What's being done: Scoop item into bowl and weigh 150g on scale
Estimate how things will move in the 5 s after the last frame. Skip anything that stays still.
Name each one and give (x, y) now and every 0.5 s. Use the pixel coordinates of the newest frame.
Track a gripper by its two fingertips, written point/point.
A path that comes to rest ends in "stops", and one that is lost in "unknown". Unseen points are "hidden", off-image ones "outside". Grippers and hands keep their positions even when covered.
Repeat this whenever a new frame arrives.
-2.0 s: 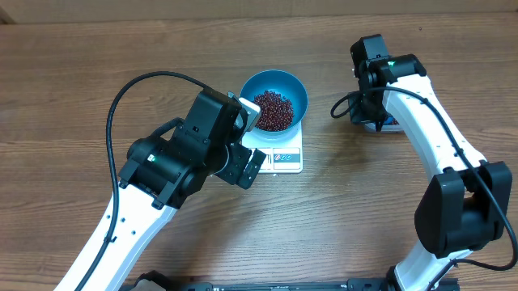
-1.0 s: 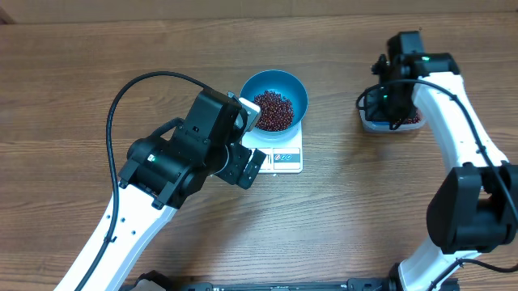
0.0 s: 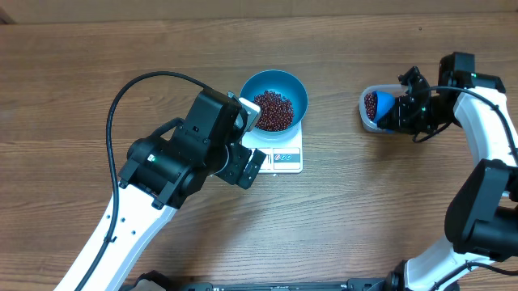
blue measuring scoop: (384, 109) (386, 109) (390, 109) (395, 109) (399, 109) (406, 108) (390, 103) (359, 94) (318, 82) (296, 86) (292, 91)
robot's right gripper: (380, 124)/(380, 124) (388, 124)/(388, 124) (387, 126)/(387, 126) (397, 124)/(397, 124) (407, 124)/(407, 124) (415, 123)/(415, 123) (416, 119)/(416, 119) (377, 115)/(377, 115) (329, 92)/(329, 92) (309, 104)/(309, 104) (309, 99)/(309, 99)

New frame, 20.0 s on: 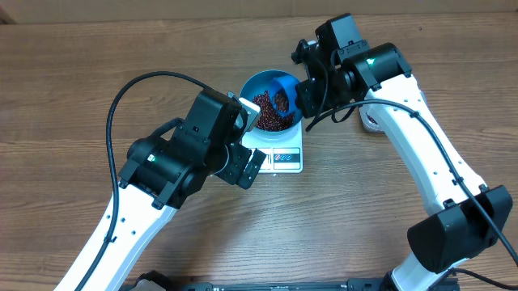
blue measuring scoop: (288, 96) (286, 95) (286, 95) (290, 92) (294, 89) (315, 81) (394, 76) (428, 81) (429, 82) (425, 83) (418, 88)
robot's right gripper: (300, 104)/(300, 104) (298, 102)/(298, 102) (298, 102)/(298, 102) (298, 102)/(298, 102) (295, 101)/(295, 101) (336, 88)/(336, 88) (417, 85)/(417, 85) (435, 102)/(435, 102) (426, 99)/(427, 99) (430, 101)/(430, 101) (400, 94)/(400, 94)

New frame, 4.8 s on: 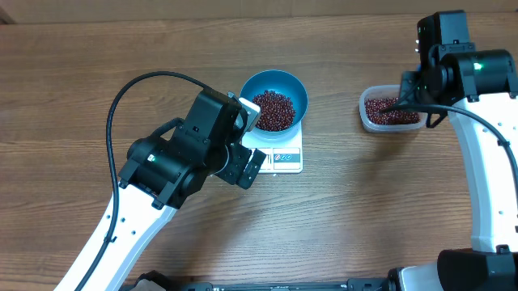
blue measuring scoop: (422, 83) (411, 95) (399, 106) (393, 112) (393, 116) stops
robot's right gripper: (416, 98)/(416, 98) (398, 110)/(398, 110) (400, 118)/(400, 118) (392, 114)/(404, 128) (410, 90)/(433, 112) (367, 96)/(398, 103) (332, 120)/(363, 115) (326, 121)/(368, 113) (326, 121)/(368, 113) (325, 102)/(368, 91) (335, 152)/(376, 136)

